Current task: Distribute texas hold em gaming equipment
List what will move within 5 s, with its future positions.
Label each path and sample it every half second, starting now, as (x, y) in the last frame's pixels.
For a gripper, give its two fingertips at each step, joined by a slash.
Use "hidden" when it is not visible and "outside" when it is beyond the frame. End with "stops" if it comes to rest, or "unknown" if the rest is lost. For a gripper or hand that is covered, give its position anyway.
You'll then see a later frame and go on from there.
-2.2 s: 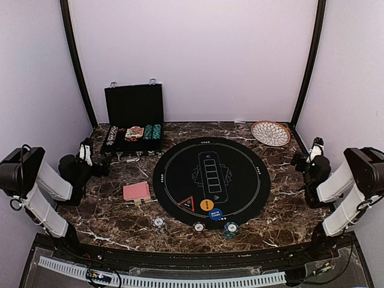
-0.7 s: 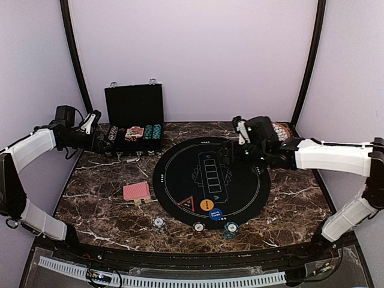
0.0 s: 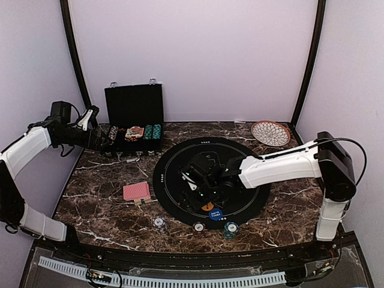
red and black triangular all-in marker: (187, 203) (187, 203) (179, 195) (172, 187) (167, 178) stops
robot's left gripper: (96, 138)/(111, 141) (97, 138)/(111, 141) (97, 137)/(111, 139) (96, 137)/(111, 140) (95, 135)/(110, 137) (95, 134)/(110, 137) (96, 134)/(110, 137) (96, 131)/(110, 133) stops
robot's right gripper: (182, 206)/(197, 196) (186, 211)/(198, 203) (186, 206)/(193, 201) (173, 191)/(178, 188) (168, 180)/(174, 177) (183, 183)/(200, 175) (199, 204)/(215, 196) (204, 209)/(219, 202) (204, 209)/(216, 204) (203, 199)/(214, 195) (206, 185)/(215, 182)

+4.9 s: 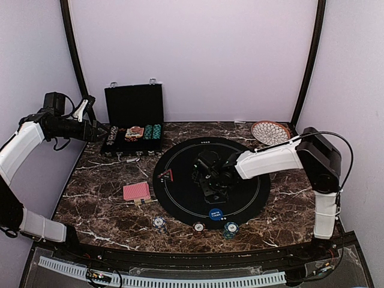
robot's right gripper: (206, 188)/(215, 184) (208, 162)/(217, 159) (201, 146)/(211, 144) (205, 149)/(215, 145) (205, 157)/(212, 155) (206, 149)/(211, 148) (201, 166)/(215, 159) (207, 209)/(220, 200) (207, 211)/(218, 203) (212, 212)/(222, 205) (228, 210)/(237, 204)

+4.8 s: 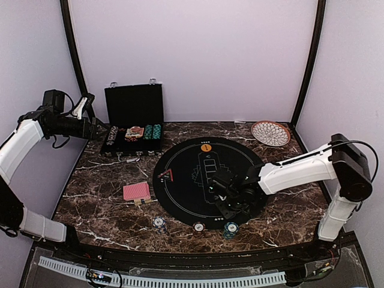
robot's right gripper: (221, 211)/(230, 205) (232, 209)/(241, 203) (230, 196)/(247, 187) (219, 227)/(240, 211) (222, 233)/(239, 220) (221, 232)/(235, 222) (224, 230)/(234, 224) (224, 227)/(233, 220) (219, 172)/(229, 168) (213, 149)/(221, 147) (215, 153)/(223, 151)

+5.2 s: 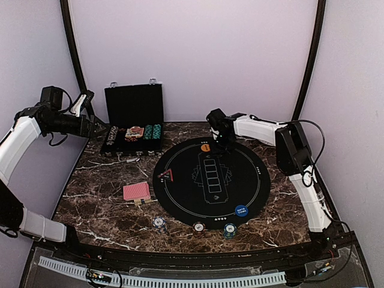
robot's right gripper: (215, 154)/(222, 152) (213, 152)/(224, 150) (203, 165)/(219, 158) (222, 210)/(240, 202) (224, 234)/(242, 225) (222, 239)/(240, 229) (222, 231)/(237, 223) (222, 231)/(234, 225) stops

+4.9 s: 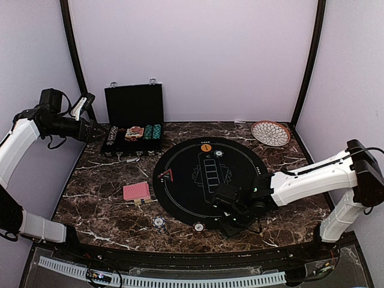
robot's right gripper: (222, 231)/(233, 226) (222, 231)/(233, 225) (223, 231)/(232, 226) (216, 217)/(225, 212) (181, 194)/(191, 190) (168, 190)/(176, 186) (167, 190)/(181, 184) (178, 174)/(194, 167) (219, 223)/(236, 215) (217, 231)/(234, 224) (218, 237)/(234, 229)

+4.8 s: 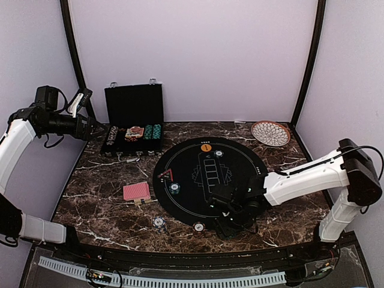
robot's right gripper: (218, 235)/(234, 227) (222, 235)/(233, 230) (222, 230)/(232, 225) (237, 198)/(247, 196) (249, 202)/(259, 200) (247, 201)/(260, 198) (229, 188)/(246, 182) (191, 230)/(212, 215) (190, 233)/(208, 219) (191, 231)/(205, 220) (190, 230)/(203, 221)

